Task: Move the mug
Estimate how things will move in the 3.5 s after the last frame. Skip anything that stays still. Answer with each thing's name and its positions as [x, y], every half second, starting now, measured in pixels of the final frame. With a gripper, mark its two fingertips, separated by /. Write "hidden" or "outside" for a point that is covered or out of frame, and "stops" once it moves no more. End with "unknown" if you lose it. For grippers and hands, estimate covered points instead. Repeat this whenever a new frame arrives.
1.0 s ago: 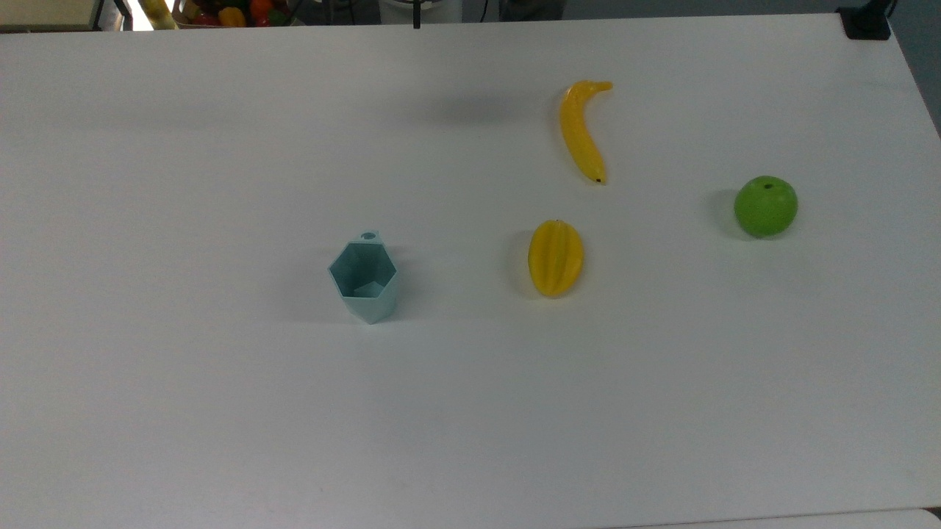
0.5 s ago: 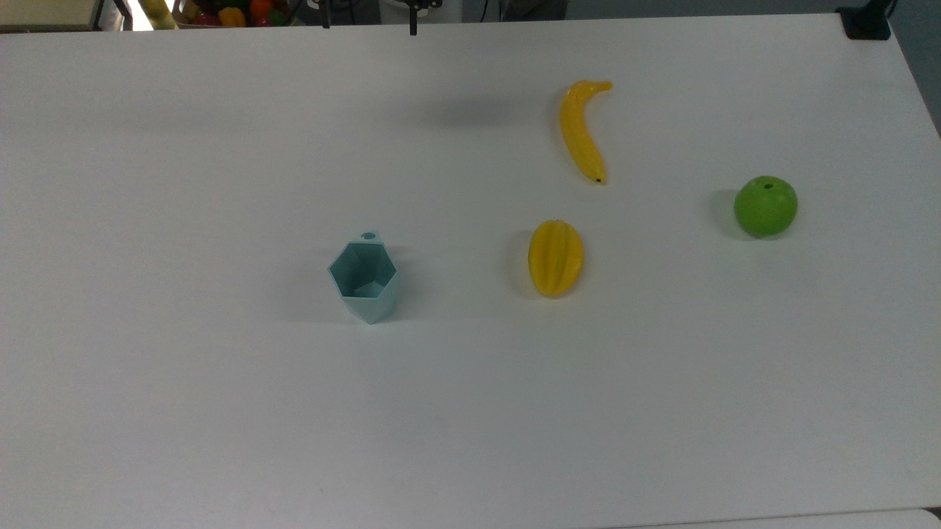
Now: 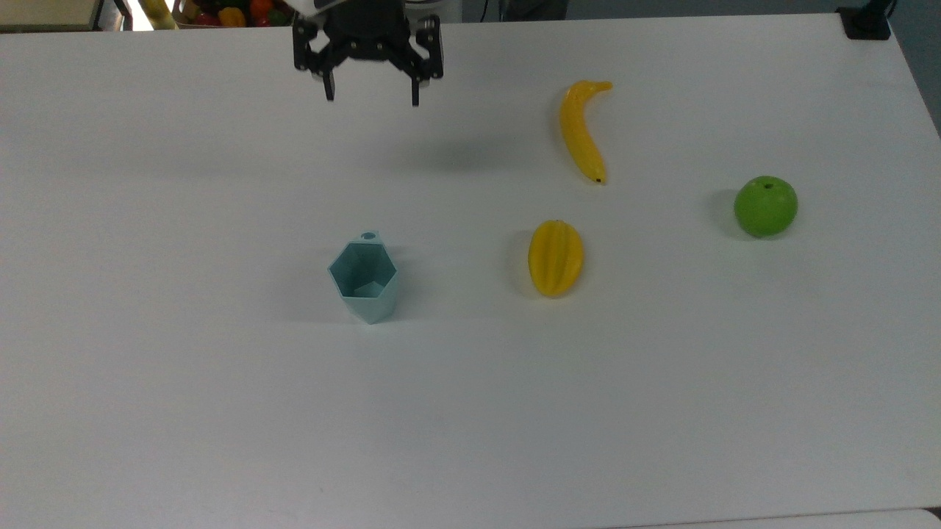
teal hexagonal mug: [366, 278] [366, 278] [366, 278] [368, 269] [372, 251] [390, 211] [398, 188] [397, 185]
gripper: [335, 94]/[411, 98] [347, 198]/[415, 201] [348, 238]/[403, 241] [366, 250]/[383, 252] [370, 240]/[388, 242] [399, 177]/[416, 179] [395, 156]/[417, 160] [365, 121]/[428, 135]

